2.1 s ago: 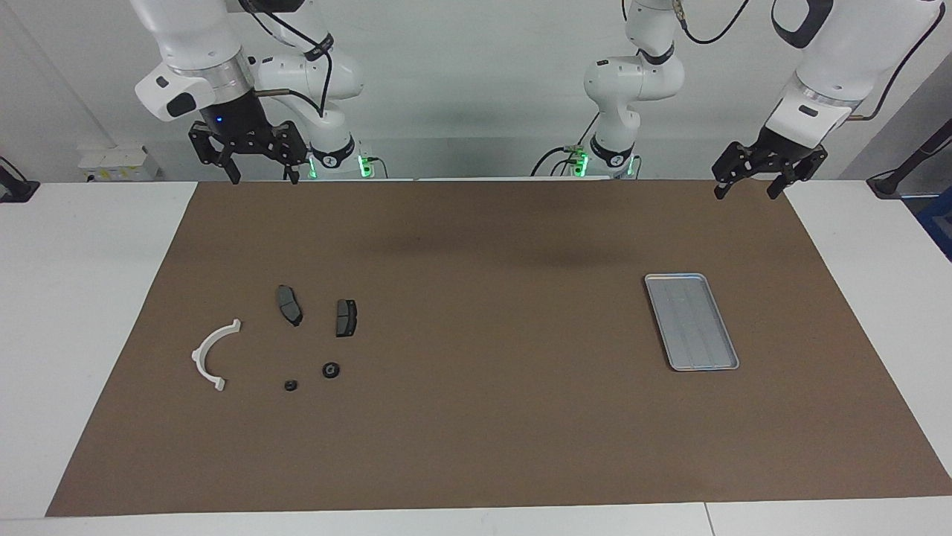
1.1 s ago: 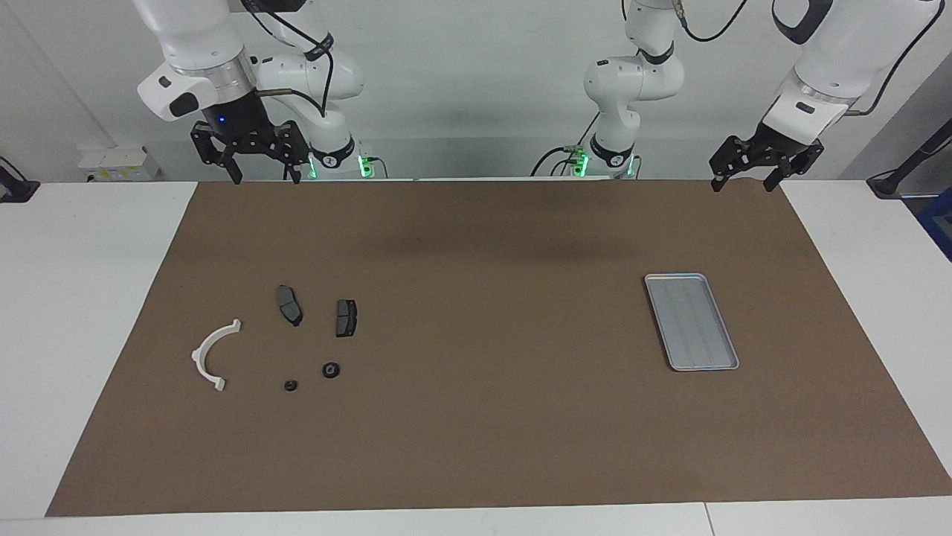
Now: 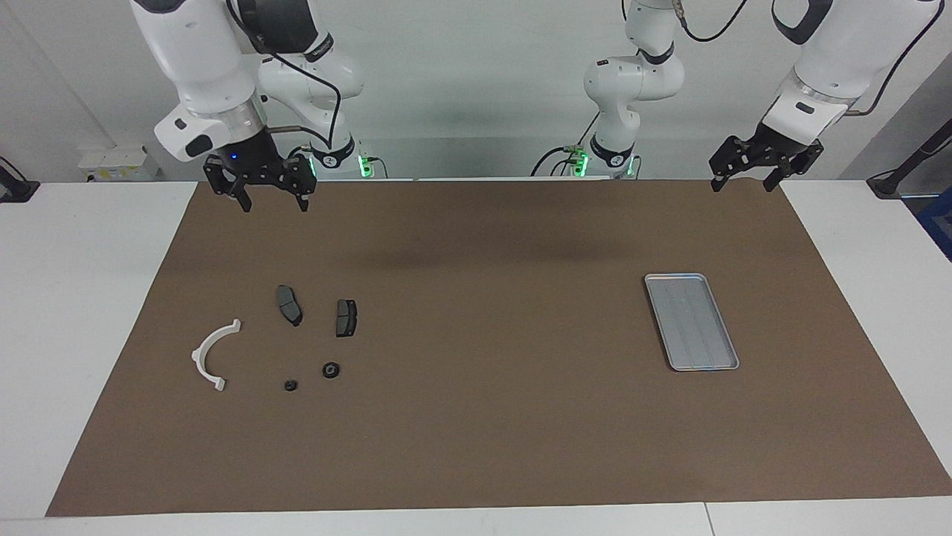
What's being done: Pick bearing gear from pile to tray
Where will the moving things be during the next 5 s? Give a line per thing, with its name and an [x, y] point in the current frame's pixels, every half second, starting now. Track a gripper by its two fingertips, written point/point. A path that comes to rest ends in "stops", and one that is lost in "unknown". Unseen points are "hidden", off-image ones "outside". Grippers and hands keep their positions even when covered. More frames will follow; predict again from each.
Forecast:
larger black bearing gear: [330, 369] [330, 369] [330, 369] [330, 369] [330, 369] [329, 367] [326, 360] [392, 303] [482, 281] [517, 298] [516, 310]
robot's left gripper: [718, 187]/[767, 186] [718, 187]/[767, 186] [718, 187]/[767, 186] [718, 187]/[767, 186] [717, 186]/[765, 185] [717, 185]/[765, 184] [716, 185]/[765, 184] [731, 186]/[779, 184] stops
robot's right gripper: [253, 217]/[305, 217] [279, 302]/[325, 303] [297, 345]/[340, 347] [311, 362]/[348, 367] [315, 365]/[345, 370] [322, 368]/[337, 371] [317, 353]/[333, 356] [380, 298]/[395, 304] [472, 274]/[485, 283] [513, 296]/[525, 304] [511, 308]/[522, 316]

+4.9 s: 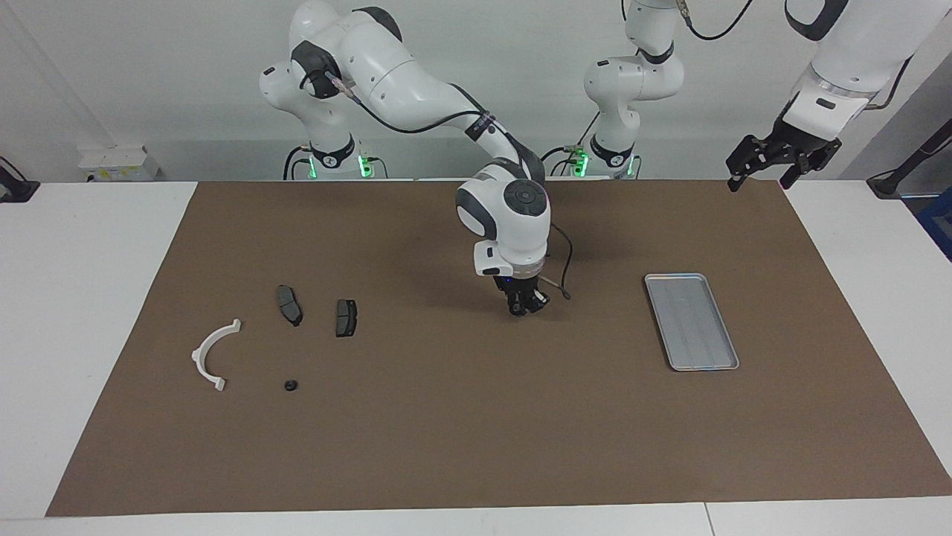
smaller black bearing gear: [290, 386] [290, 386] [290, 386] [290, 386] [290, 386] [290, 386] [290, 386] [291, 386] [292, 380] [295, 343] [317, 307]
robot's left gripper: [737, 187]/[785, 184] [742, 190]/[789, 186] [708, 187]/[756, 182] [531, 195]/[578, 190] [495, 263]/[537, 257] [485, 292]/[525, 285] [492, 309]/[531, 302] stops
robot's right gripper: [511, 308]/[522, 316] [504, 307]/[518, 317] [404, 312]/[442, 333] [289, 330]/[334, 344] [269, 358]/[309, 373] [268, 374]/[306, 390] [276, 381]/[302, 392] [281, 386]/[294, 391] [283, 386]/[293, 390] [279, 346]/[290, 350] [308, 301]/[321, 304]

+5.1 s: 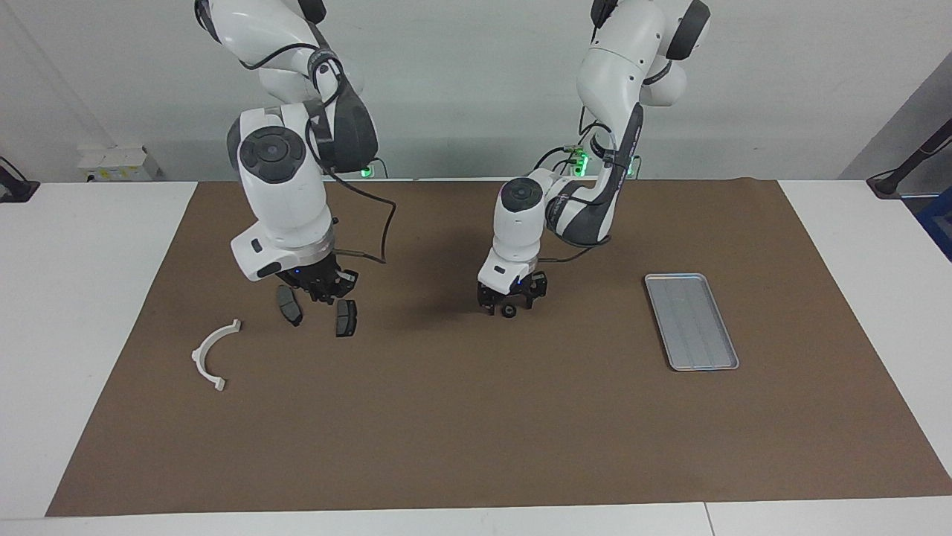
larger black bearing gear: [509, 311] [513, 317] [543, 327] [682, 309] [707, 301] [684, 296] stops
smaller black bearing gear: [326, 299] [334, 297] [335, 296] [411, 279] [451, 277] [497, 291] [507, 302] stops
robot's left gripper: [492, 313]/[526, 307] [505, 319]/[519, 317] [605, 331]/[620, 328] [719, 305]/[735, 304] [695, 297]/[710, 296] [681, 299]/[695, 298] [676, 302]/[690, 302] [672, 304]/[688, 303] [651, 295]/[691, 293] [542, 281]/[584, 278] [498, 289]/[538, 287]
robot's right gripper: [316, 298]/[329, 301] [326, 296]/[339, 298] [330, 295]/[342, 297] [404, 275]/[415, 279] [461, 274]/[471, 279] [489, 290]/[498, 295] [502, 305]/[510, 310] [494, 301]/[515, 313] [466, 304]/[500, 325] [389, 322]/[430, 337] [328, 332]/[373, 342]

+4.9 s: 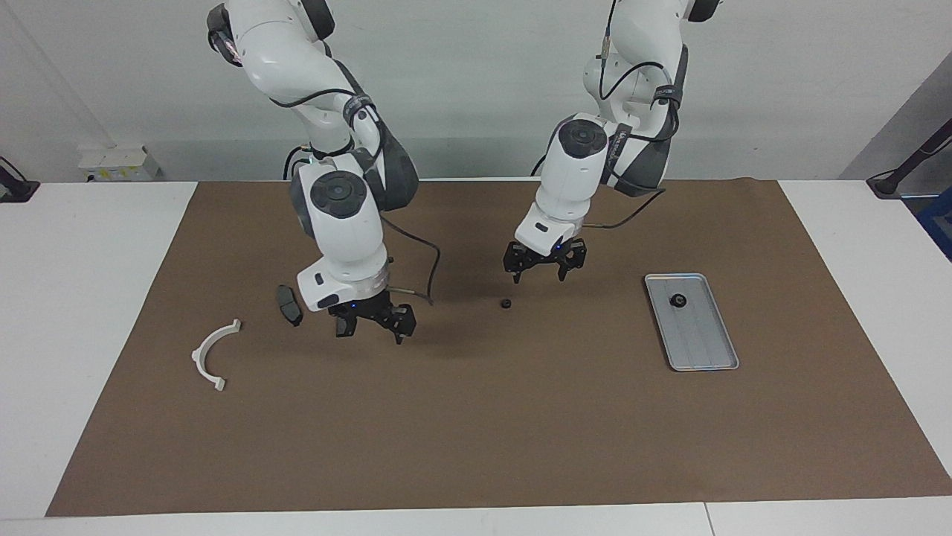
smaller black bearing gear: [506, 304] [506, 304] [506, 304] [507, 304] [546, 304] [666, 292] [706, 305] [699, 318] [697, 325] [694, 331] [693, 333]
robot's left gripper: [506, 285]/[546, 282] [491, 304]/[529, 300] [494, 305]/[528, 301] [499, 304]/[516, 302] [521, 311]/[531, 310] [681, 284]/[692, 283] [701, 306]/[711, 305] [697, 327]/[707, 326] [694, 335]/[704, 334] [689, 334]/[699, 333] [694, 327]/[729, 326]
robot's right gripper: [336, 331]/[381, 342] [316, 332]/[362, 341] [290, 331]/[339, 337] [262, 319]/[313, 321] [232, 249]/[285, 252] [237, 200]/[291, 203] [241, 201]/[294, 203] [249, 193]/[301, 194] [247, 192]/[299, 193] stops

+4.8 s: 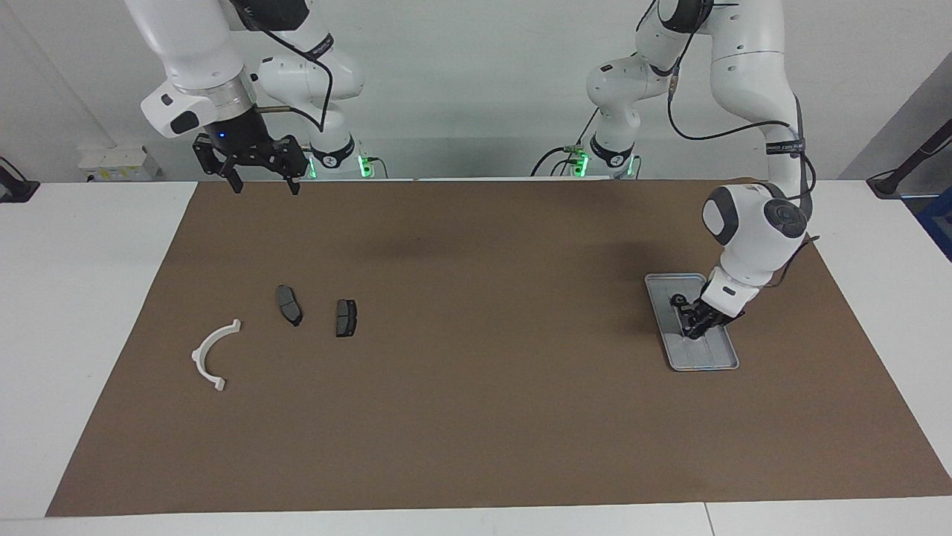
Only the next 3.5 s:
robot's left gripper: [683, 333]/[705, 332] [757, 282]/[806, 279] [774, 229]/[820, 218] [743, 206]/[789, 197] [734, 200]/[781, 192] [732, 183]/[780, 176] [725, 188]/[772, 181] [725, 187]/[772, 180]

